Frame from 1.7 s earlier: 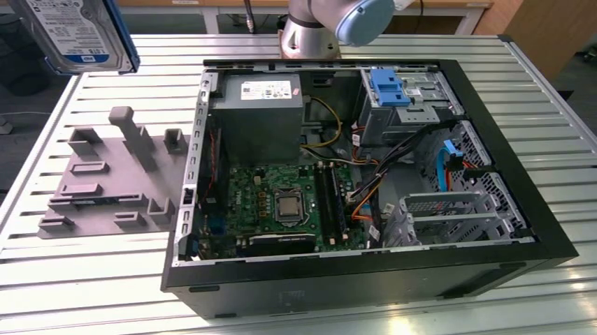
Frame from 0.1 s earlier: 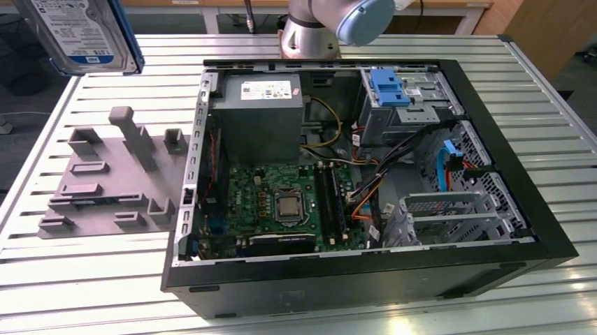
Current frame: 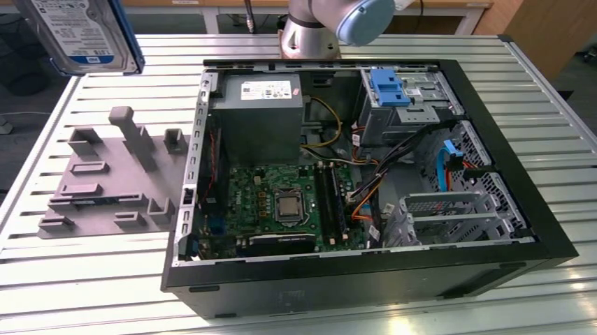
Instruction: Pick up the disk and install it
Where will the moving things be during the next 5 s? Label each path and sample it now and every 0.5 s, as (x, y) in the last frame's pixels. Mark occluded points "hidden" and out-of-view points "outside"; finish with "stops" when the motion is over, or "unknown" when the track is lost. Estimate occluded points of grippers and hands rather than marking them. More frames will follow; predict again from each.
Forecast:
hard disk in blue caddy: (79, 33) (81, 33) (83, 33) (85, 33) (86, 33) (89, 33) (91, 33) (93, 33) (94, 33) (96, 33) (99, 33)

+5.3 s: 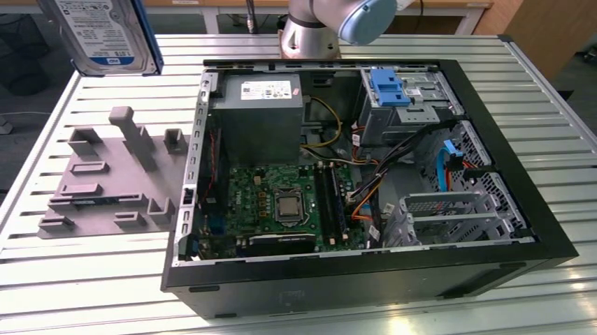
hard disk in blue caddy: (101, 33) (103, 33) (106, 33) (107, 33) (108, 33) (109, 33) (110, 33) (112, 33) stops

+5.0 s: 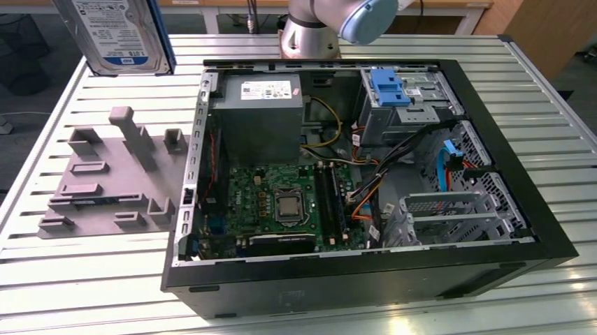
hard disk in blue caddy: (116, 33) (116, 33) (117, 33) (119, 33) (121, 33) (123, 33) (127, 33) (129, 33) (132, 33) (135, 33) (139, 33)

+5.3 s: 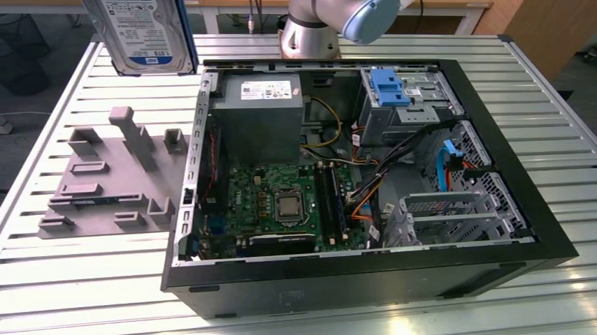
hard disk in blue caddy: (141, 33) (144, 32) (147, 32) (150, 32) (152, 32) (155, 32) (157, 32) (159, 32) (161, 32) stops

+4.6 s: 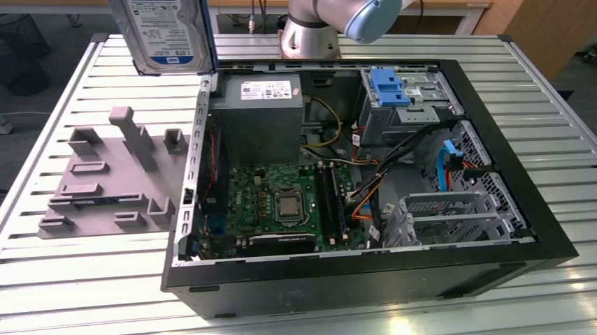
hard disk in blue caddy: (163, 32) (164, 32) (166, 32) (167, 32) (168, 32) (169, 32) (171, 32) (172, 32) (174, 32) stops

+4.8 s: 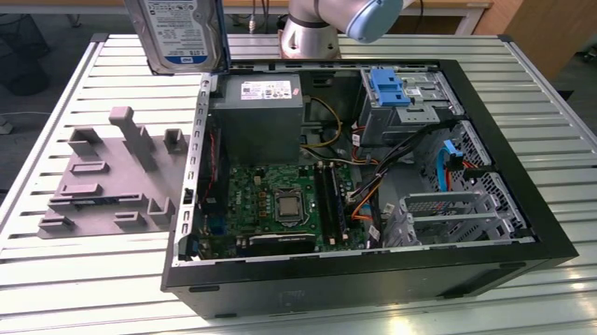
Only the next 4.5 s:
hard disk in blue caddy: (177, 32) (180, 32) (183, 32) (186, 32) (189, 32) (191, 32) (194, 32) (196, 32) stops

